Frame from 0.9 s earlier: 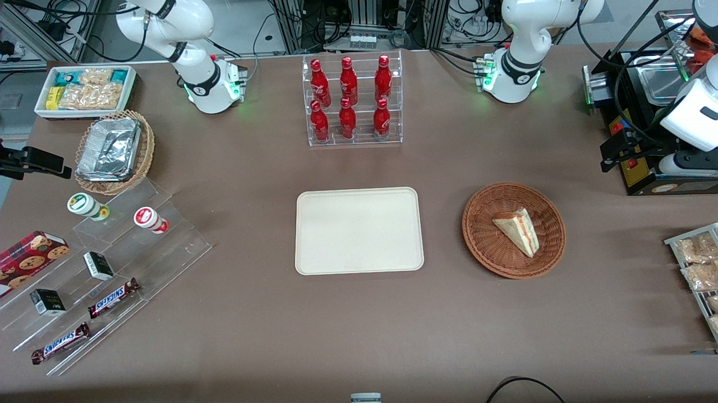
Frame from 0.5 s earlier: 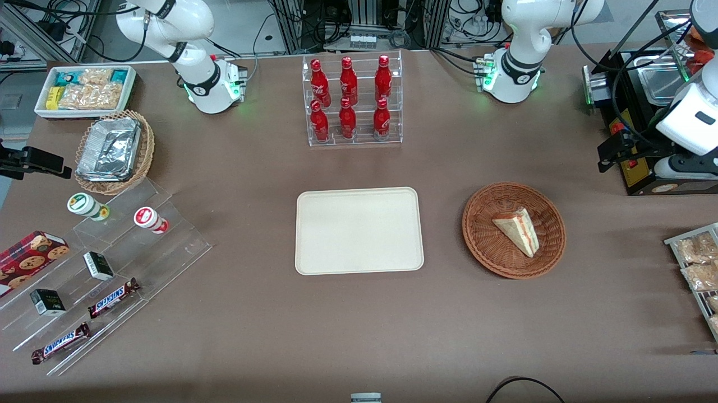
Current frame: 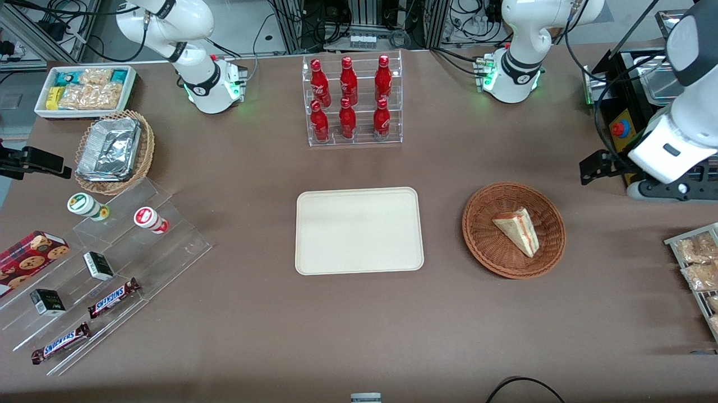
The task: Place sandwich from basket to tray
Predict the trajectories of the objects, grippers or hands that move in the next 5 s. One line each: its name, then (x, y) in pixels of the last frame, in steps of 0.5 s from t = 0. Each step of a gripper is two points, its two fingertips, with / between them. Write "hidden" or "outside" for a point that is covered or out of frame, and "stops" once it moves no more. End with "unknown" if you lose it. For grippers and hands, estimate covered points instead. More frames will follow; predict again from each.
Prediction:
triangular sandwich: (517, 231) (517, 231) (517, 231) (517, 231) (517, 231) (515, 233) (476, 230) (418, 225) (375, 222) (366, 223) (365, 222)
gripper: (584, 181)/(631, 183) (545, 212)/(583, 204) (522, 220)/(550, 206) (509, 224)/(535, 208) (506, 228)/(526, 216) (514, 229)/(522, 224) (476, 214)/(482, 212) (400, 207)/(405, 206) (367, 208)/(373, 208) (365, 210)/(370, 210) (362, 210)/(368, 210)

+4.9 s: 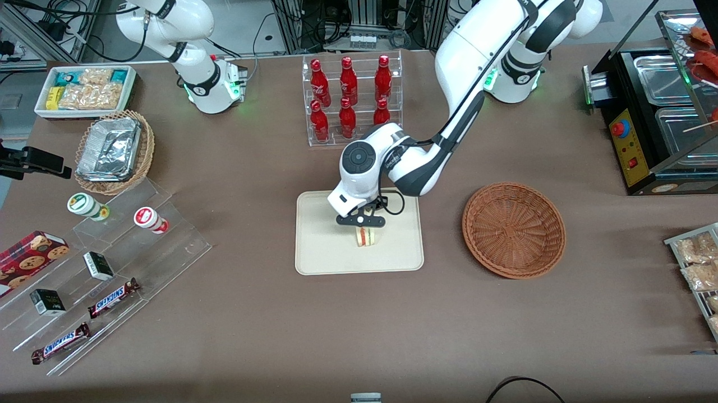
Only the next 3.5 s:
gripper: (363, 210)/(368, 210) (354, 211)/(376, 211) (364, 212)/(398, 209) (417, 229)/(453, 220) (490, 216)/(531, 207) (545, 195)/(591, 190) (581, 170)/(628, 170) (596, 165)/(644, 163)

